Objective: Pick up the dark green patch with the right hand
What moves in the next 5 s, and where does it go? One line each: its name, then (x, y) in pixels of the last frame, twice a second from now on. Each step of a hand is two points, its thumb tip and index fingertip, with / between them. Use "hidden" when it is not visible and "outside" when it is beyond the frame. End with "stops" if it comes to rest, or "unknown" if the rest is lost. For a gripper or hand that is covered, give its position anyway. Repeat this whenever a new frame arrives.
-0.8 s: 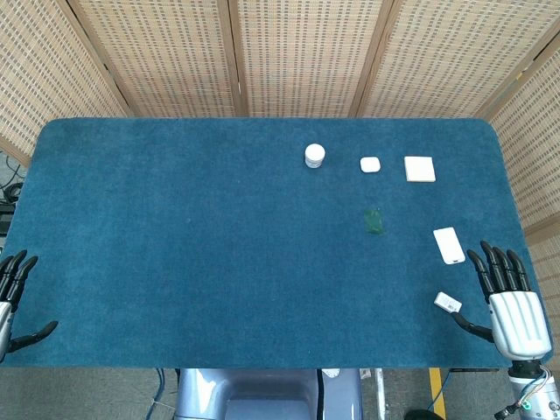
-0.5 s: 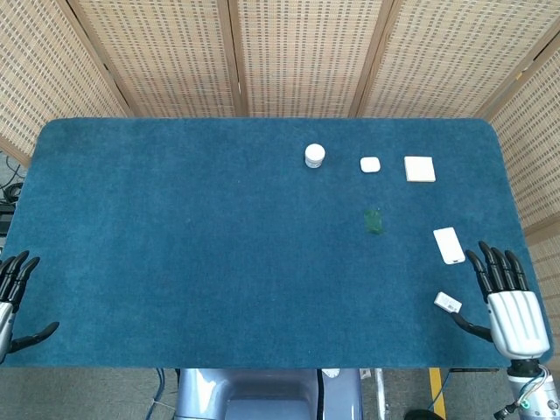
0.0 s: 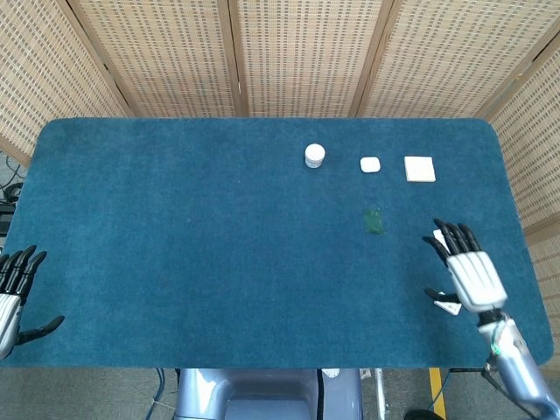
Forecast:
left hand: (63, 318)/(46, 253) (65, 307)/(46, 242) (64, 304)/(45, 239) (64, 301)/(43, 236) (63, 301)/(43, 236) (64, 301)/(44, 236) (65, 301)/(46, 237) stops
right hand: (426, 291)/(424, 238) (399, 241)/(395, 203) (385, 236)/(380, 207) (373, 232)/(367, 211) (372, 229)/(366, 213) (375, 226)/(370, 208) (376, 227)/(370, 207) (373, 229)/(368, 211) (374, 227)/(369, 211) stops

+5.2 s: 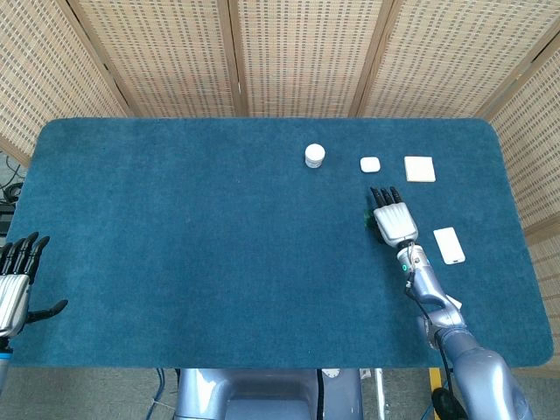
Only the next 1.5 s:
dark green patch: (373, 219) (372, 207) (373, 173) (368, 212)
right hand: (374, 224)/(371, 213) (375, 206)/(373, 195) (382, 173)/(381, 166) (379, 209)/(380, 169)

